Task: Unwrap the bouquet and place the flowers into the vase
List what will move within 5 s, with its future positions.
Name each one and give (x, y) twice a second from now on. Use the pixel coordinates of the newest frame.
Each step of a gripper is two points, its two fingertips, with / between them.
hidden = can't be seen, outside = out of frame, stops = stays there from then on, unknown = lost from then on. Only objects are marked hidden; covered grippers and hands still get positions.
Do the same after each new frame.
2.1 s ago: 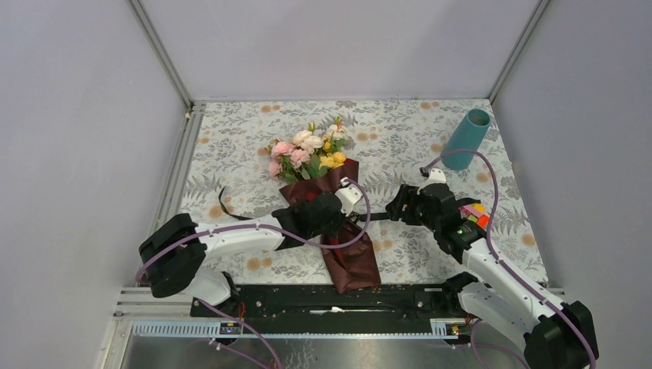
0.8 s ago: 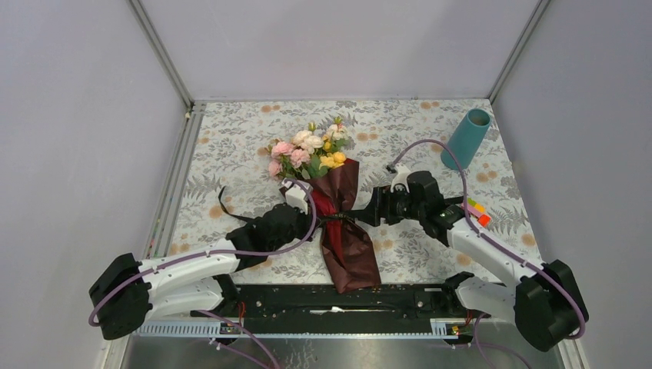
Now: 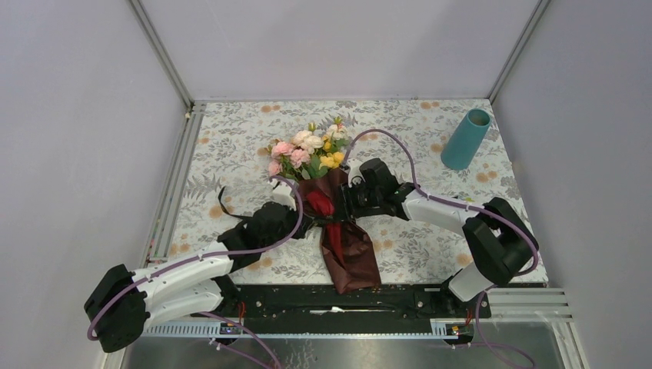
black ribbon: (336, 217) (336, 215) (339, 214) (342, 215) (346, 216) (348, 216) stops
robot's left gripper: (311, 218)/(312, 219) (309, 217)/(309, 218) (300, 219)/(301, 219) (293, 222)/(293, 222) (282, 227)/(283, 227) (302, 220)/(313, 222) (344, 200)/(360, 213) (344, 203)/(361, 218) (344, 209)/(348, 212) (332, 212)/(334, 213) (328, 214)/(333, 218)
robot's right gripper: (334, 216)/(339, 213) (344, 209)/(344, 209) (361, 204)/(361, 204) (379, 200)/(379, 200) (390, 210)/(390, 210) (377, 212)/(377, 212) (374, 214)/(374, 214) (375, 215)/(375, 215) (377, 213)/(377, 213) (380, 212)/(380, 212) (382, 212)/(382, 212)

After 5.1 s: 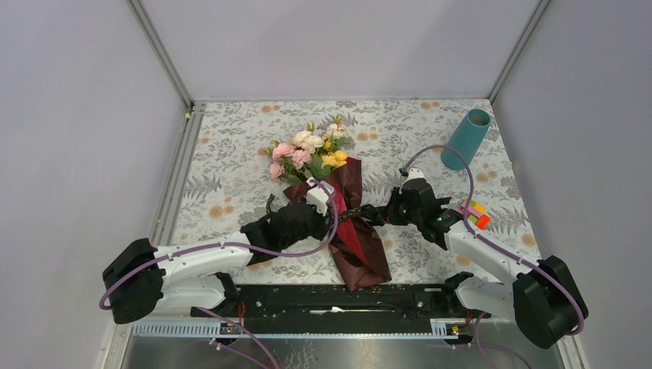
black ribbon: (352, 215) (352, 215) (353, 215) (354, 215) (354, 214) (349, 214) (344, 214) (341, 216) stops
robot's left gripper: (329, 215)/(335, 218) (335, 212)/(340, 216) (340, 217)/(341, 218) (339, 212)/(339, 212) (318, 215)/(319, 215) (304, 221)/(304, 221) (293, 222)/(293, 222) stops
robot's right gripper: (382, 212)/(382, 212) (382, 213)/(382, 213) (382, 213)/(382, 213) (385, 214)/(385, 214) (391, 215)/(391, 215) (395, 216)/(395, 216) (394, 218)/(395, 218) (372, 209)/(391, 208) (353, 202)/(364, 208) (346, 205)/(352, 210) (350, 201)/(350, 201)

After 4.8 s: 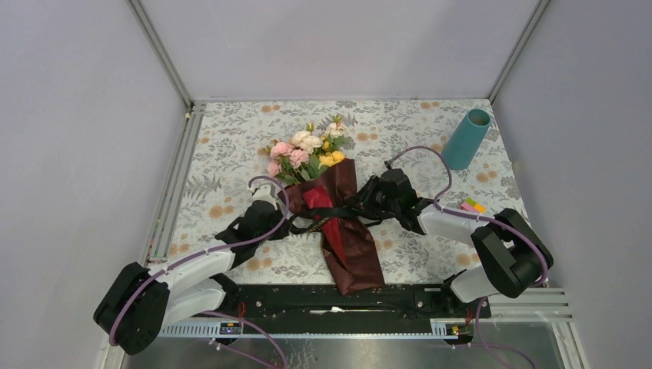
robot's left gripper: (289, 224)/(289, 224) (287, 224)/(287, 224) (281, 228)/(281, 228) (277, 226)/(277, 226) (273, 229)/(274, 228) (271, 231)/(272, 230) (271, 231)/(272, 231) (271, 231)/(271, 231) (270, 232)/(270, 232) (267, 232)/(268, 232) (259, 231)/(266, 229)
robot's right gripper: (347, 202)/(351, 204) (359, 197)/(359, 197) (382, 190)/(382, 190) (401, 195)/(401, 195) (415, 203)/(416, 203) (397, 204)/(408, 208) (368, 209)/(377, 212) (370, 200)/(380, 206) (379, 192)/(379, 192) (410, 185)/(410, 185) (429, 193)/(429, 193)

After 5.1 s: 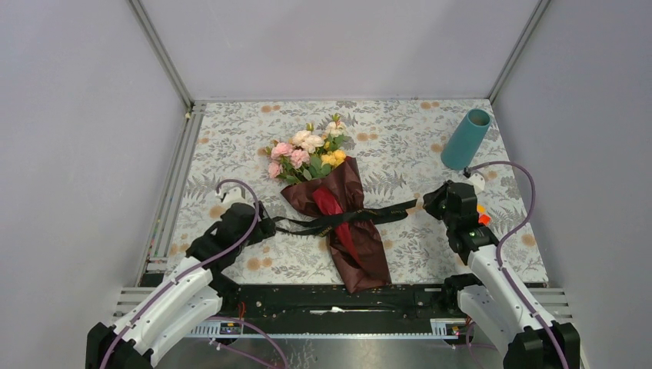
black ribbon: (344, 218) (344, 218) (344, 218) (344, 218) (344, 218) (344, 217) (338, 213) (330, 214) (324, 218) stops
robot's left gripper: (253, 230)/(272, 223) (311, 206)/(331, 214) (332, 208)/(346, 215) (338, 210)/(349, 216) (343, 215)/(347, 217) (345, 221)/(345, 221) (332, 209)/(333, 209) (304, 217)/(305, 217) (284, 218)/(284, 218) (286, 221)/(286, 221) (289, 224)/(289, 224)
robot's right gripper: (426, 195)/(426, 196) (418, 202)/(420, 203) (415, 204)/(417, 205) (414, 206)/(415, 207) (413, 207)/(415, 208) (413, 209)/(414, 210) (411, 209)/(412, 210) (404, 207)/(406, 208) (389, 214)/(394, 215) (347, 214)/(357, 215) (322, 210)/(334, 214)

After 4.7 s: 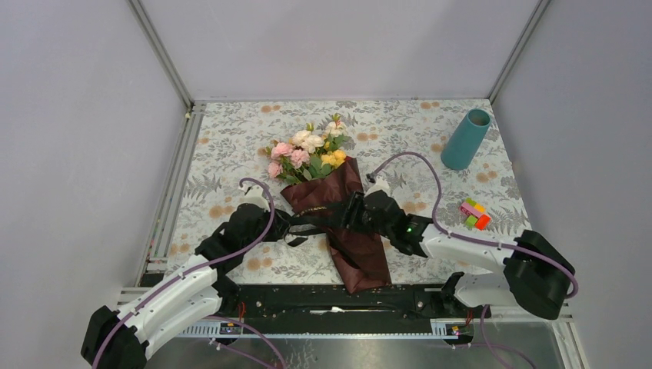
black ribbon: (322, 219) (322, 221) (322, 220) (323, 219) (326, 218) (331, 217) (336, 219) (331, 220) (326, 220) (320, 219) (316, 219)
robot's left gripper: (287, 223)/(288, 223) (289, 226)/(290, 226) (290, 226)/(291, 226) (290, 227)/(290, 227) (283, 227)/(284, 227) (279, 224)/(279, 224) (264, 220)/(264, 220) (265, 222)/(265, 221) (262, 221)/(263, 221) (242, 211)/(245, 208) (227, 197)/(247, 179)
robot's right gripper: (330, 216)/(342, 219) (316, 206)/(328, 210) (313, 200)/(323, 203) (320, 196)/(320, 196) (353, 182)/(353, 182) (387, 186)/(387, 186) (408, 185)/(412, 187) (383, 195)/(402, 199) (347, 213)/(367, 211) (352, 222)/(373, 216) (360, 214)/(383, 207)

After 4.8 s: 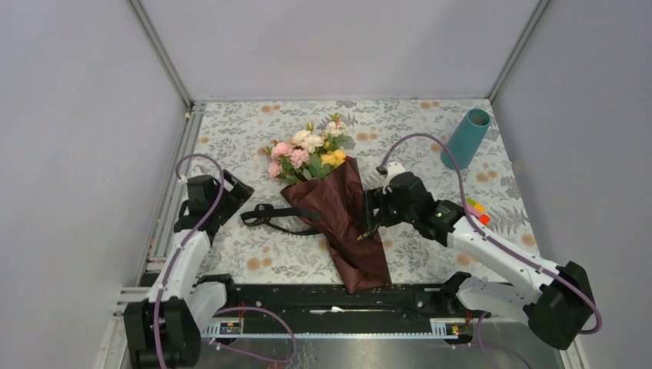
black ribbon: (316, 219) (318, 219) (320, 219) (321, 219) (322, 219) (323, 219) (327, 219) (330, 219) (333, 219) (336, 219) (339, 219)
robot's left gripper: (234, 208)/(252, 190) (258, 198)/(283, 192) (289, 208)/(316, 205) (285, 211)/(312, 207) (286, 213)/(309, 209) (291, 214)/(302, 212) (292, 215)/(295, 215) (291, 216)/(292, 215) (280, 219)/(289, 218) (271, 222)/(293, 223) (284, 215)/(298, 218)
robot's right gripper: (360, 219)/(382, 212) (360, 221)/(381, 214) (364, 229)/(386, 226) (362, 233)/(382, 230) (363, 231)/(379, 229) (368, 233)/(376, 232) (375, 232)/(375, 232) (380, 230)/(380, 230) (398, 214)/(398, 214) (403, 211)/(403, 211) (403, 209)/(403, 209)

